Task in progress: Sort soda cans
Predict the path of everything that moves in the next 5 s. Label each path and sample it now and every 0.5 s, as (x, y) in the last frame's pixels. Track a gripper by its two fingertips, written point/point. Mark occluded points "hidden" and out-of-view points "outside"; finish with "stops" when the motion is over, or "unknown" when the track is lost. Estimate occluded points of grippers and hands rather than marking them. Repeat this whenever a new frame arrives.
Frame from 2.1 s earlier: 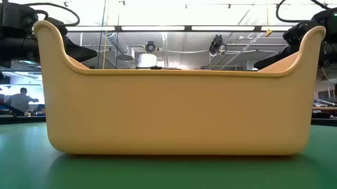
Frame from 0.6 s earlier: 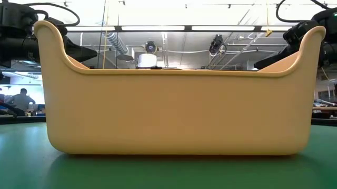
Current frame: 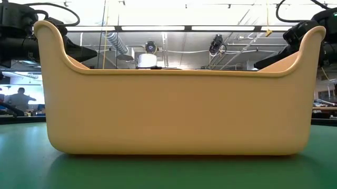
robot's left gripper: (97, 54)/(96, 54) (97, 54)/(96, 54) (96, 37)/(96, 37) (96, 38)/(96, 37) (96, 39)/(96, 39) (96, 39)/(96, 39) (97, 41)/(96, 41) (97, 45)/(97, 44) stops
robot's right gripper: (255, 66)/(255, 67) (255, 66)/(255, 67) (255, 65)/(255, 66) (255, 30)/(255, 31) (233, 46)/(235, 48) (235, 63)/(243, 66) (292, 45)/(286, 56) outside outside outside (295, 94)/(293, 94)

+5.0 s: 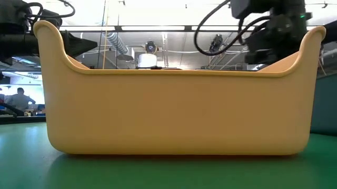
red Fanta can: hidden hidden hidden hidden hidden hidden (241, 63) (284, 21) (310, 36) (312, 54) (314, 72)
robot's left gripper: (97, 45)/(97, 45) (98, 46)/(98, 46) (98, 46)/(98, 46) (98, 49)/(98, 49) stops
robot's right gripper: (295, 94)/(293, 94) (271, 94)/(265, 95) (233, 68)/(234, 68) (237, 79)/(246, 80) (239, 89)/(249, 89) (235, 98)/(244, 98) (236, 57)/(243, 61) outside/(288, 14) (299, 17)/(313, 35) (305, 38)/(318, 53) (300, 61)/(314, 75)

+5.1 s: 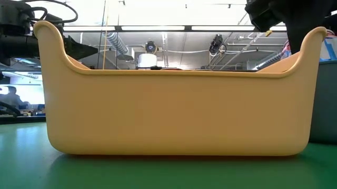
red Fanta can: (172, 90) (172, 90) (172, 90) (172, 90) (172, 90) (184, 65) (197, 39) (210, 14) (252, 19) (295, 23) (330, 29)
robot's right gripper: (297, 60)/(311, 75) (278, 47)/(294, 73) (225, 28)/(235, 50) (173, 31)/(177, 44) (171, 64)/(167, 70) (175, 83)/(167, 86) (169, 43)/(163, 52) outside/(210, 2) outside outside outside

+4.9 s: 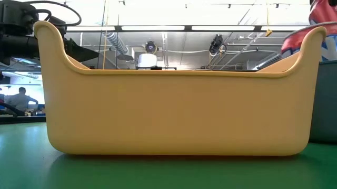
red Fanta can: (314, 74) (300, 73) (299, 71) (300, 70) (309, 69) (320, 72) (314, 75) (312, 75) (313, 75) (313, 75) (306, 75)
red Fanta can: (329, 27) (331, 37) (333, 56) (333, 55) (335, 55) hidden (280, 91) stops
robot's right gripper: outside outside outside outside outside (295, 64)/(301, 66) (269, 79)/(278, 81) (254, 69)/(265, 75) (272, 26)/(273, 37) outside outside

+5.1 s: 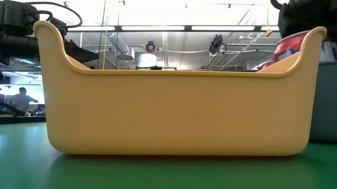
red Fanta can: (304, 76) (295, 76) stops
red Fanta can: (278, 91) (276, 91) (274, 91) (269, 91) stops
robot's left gripper: (99, 57)/(99, 57) (99, 57)/(99, 57) (99, 57)/(99, 57) (99, 57)/(99, 57) (99, 59)/(99, 59) (100, 64)/(100, 64) (100, 64)/(100, 64) (100, 65)/(100, 65) (100, 65)/(100, 65) (101, 62)/(101, 62) (101, 62)/(101, 62)
robot's right gripper: outside outside (301, 88)/(301, 88) (294, 79)/(294, 80) (227, 38)/(230, 40) (169, 56)/(181, 61) (167, 86)/(185, 89) (168, 95)/(183, 96) (177, 61)/(189, 66) (245, 14)/(255, 25) (291, 12)/(302, 24)

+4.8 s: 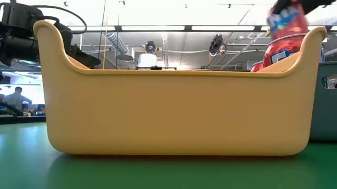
yellow plastic bin: (180, 104) (180, 104) (180, 104) (179, 104) (171, 104) (170, 104) (169, 104) (161, 104) (157, 104) stops
gray-green plastic bin: (312, 102) (312, 102) (311, 103) (311, 103) (309, 102) (309, 102) (306, 102) (303, 102) (307, 100) stops
red Fanta can: (292, 77) (292, 77) (291, 75) (292, 74) (299, 70) (300, 70) (292, 71) (293, 70) (304, 67) (308, 65) (309, 64)
red Fanta can: (269, 91) (269, 91) (269, 91) (269, 91) (271, 90) (272, 90) (256, 91) (254, 90) (261, 89) (264, 88) (265, 88)
red Fanta can: (289, 30) (315, 38) (323, 57) (331, 62) (335, 61) (336, 62) (333, 77) (334, 73) hidden hidden hidden
robot's right gripper: (277, 13)/(287, 24) (298, 18)/(309, 33) (308, 33)/(315, 53) (313, 51)/(315, 68) outside (330, 56)/(328, 72) (298, 58)/(298, 72) (318, 55)/(313, 71) outside/(335, 59) outside outside

